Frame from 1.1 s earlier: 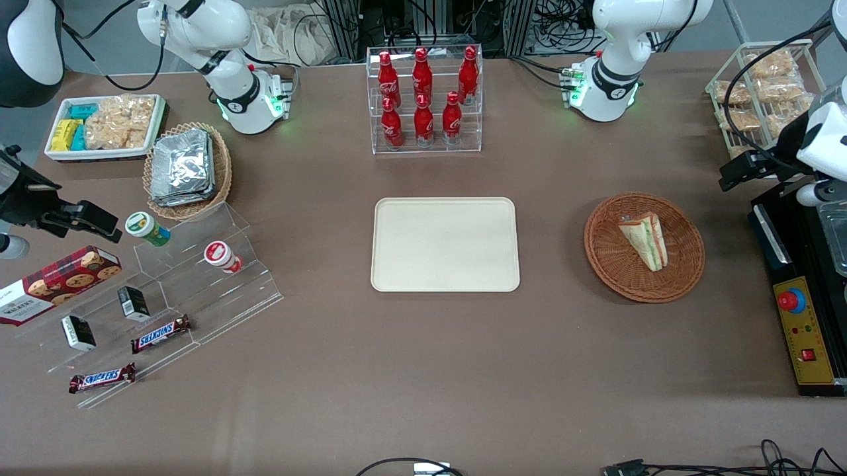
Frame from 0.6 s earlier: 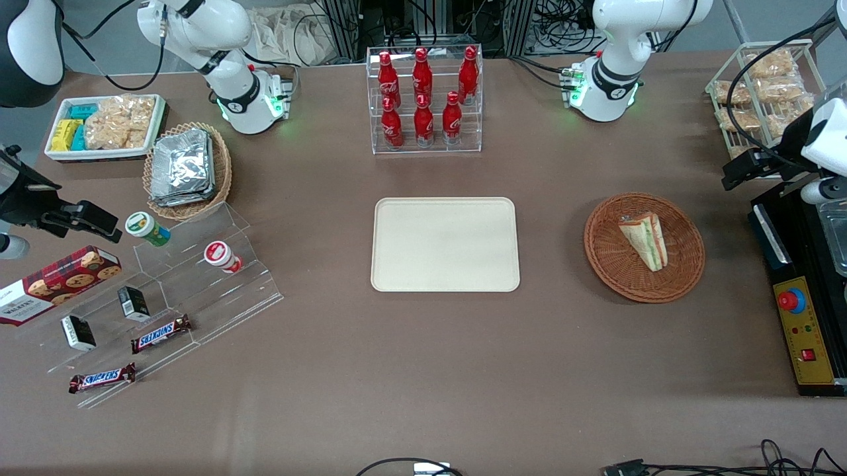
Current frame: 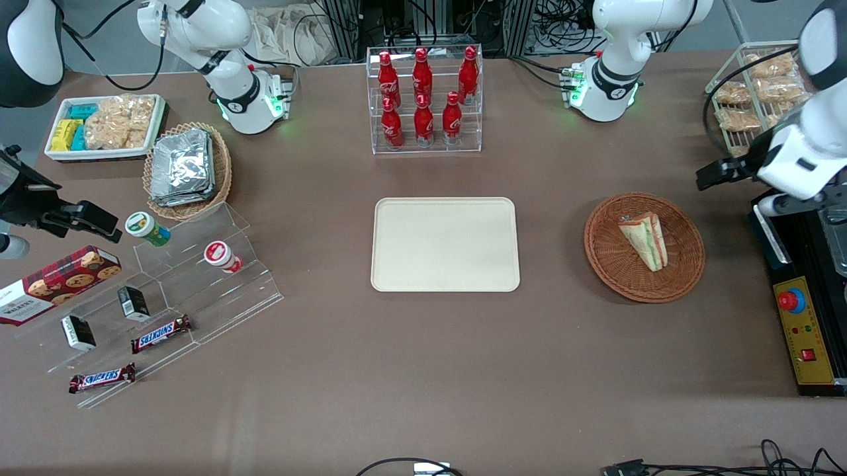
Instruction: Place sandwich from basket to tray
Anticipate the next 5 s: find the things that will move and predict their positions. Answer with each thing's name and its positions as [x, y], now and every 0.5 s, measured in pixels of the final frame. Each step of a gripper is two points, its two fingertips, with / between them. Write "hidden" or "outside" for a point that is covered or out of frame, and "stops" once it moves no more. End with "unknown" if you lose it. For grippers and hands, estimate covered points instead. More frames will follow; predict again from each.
wrapped triangular sandwich: [644, 239] [644, 239] [644, 239] [645, 239] [646, 238] [650, 236] [682, 222] [714, 208] [668, 215] [547, 244] [506, 254]
gripper: [701, 186]/[750, 177] [655, 212]/[692, 198] [631, 230]/[664, 217] [625, 235]/[657, 223] [634, 233]/[650, 227] [646, 225]/[653, 222] [695, 197]/[702, 195] [746, 171]/[756, 170] [655, 193]/[665, 192] [526, 220]/[534, 218] [498, 239]/[504, 239]

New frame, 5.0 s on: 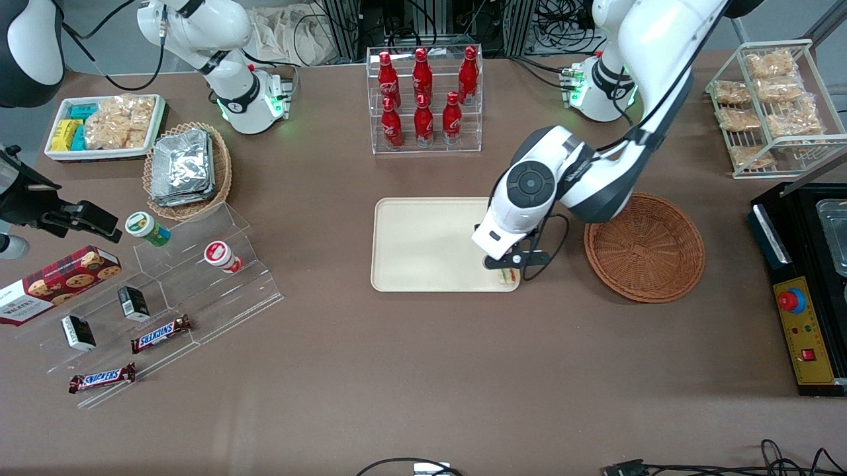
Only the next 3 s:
gripper: [498, 239]/[504, 239] [492, 236]/[498, 235] [487, 236]/[506, 236] [482, 237]/[518, 237] [514, 227]/[556, 219] [647, 224]/[697, 213] [710, 208]/[762, 200]

